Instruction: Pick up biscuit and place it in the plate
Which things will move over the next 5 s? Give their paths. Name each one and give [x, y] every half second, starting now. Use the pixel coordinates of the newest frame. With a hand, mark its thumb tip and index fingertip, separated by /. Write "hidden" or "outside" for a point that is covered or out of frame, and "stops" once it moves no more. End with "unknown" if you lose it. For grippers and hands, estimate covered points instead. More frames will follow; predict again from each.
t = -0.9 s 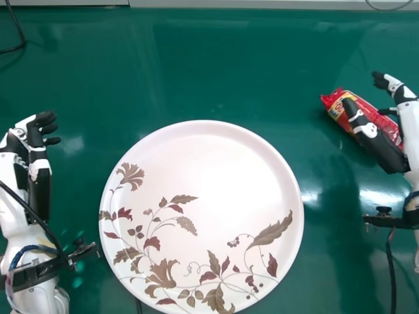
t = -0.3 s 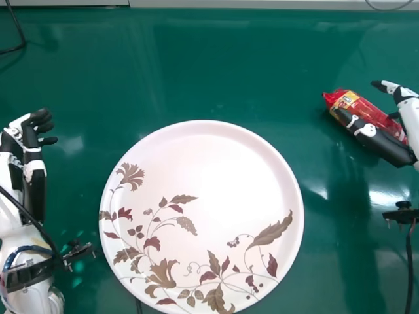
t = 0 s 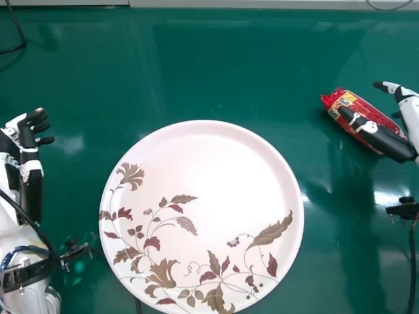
red biscuit packet: [364, 122] [364, 122] [362, 122] [363, 119] [363, 115] [350, 103] [278, 105] [211, 137] [198, 184] [198, 204] [198, 207]
left robot hand: [23, 125]/[43, 111] [20, 126]/[39, 109] [18, 125]/[39, 109] [16, 124]/[38, 108] [15, 124]/[37, 107] [15, 122]/[37, 105] [20, 117]/[41, 103] [24, 113]/[43, 100] stops
right robot hand: [340, 108]/[374, 84] [340, 117]/[373, 97] [337, 128]/[366, 105] [344, 119]/[370, 101] [350, 110]/[374, 97] [342, 96]/[364, 83] [273, 103]/[292, 80] [209, 140]/[224, 110] [194, 184]/[207, 156] [194, 206]/[193, 169] [197, 217]/[192, 148]

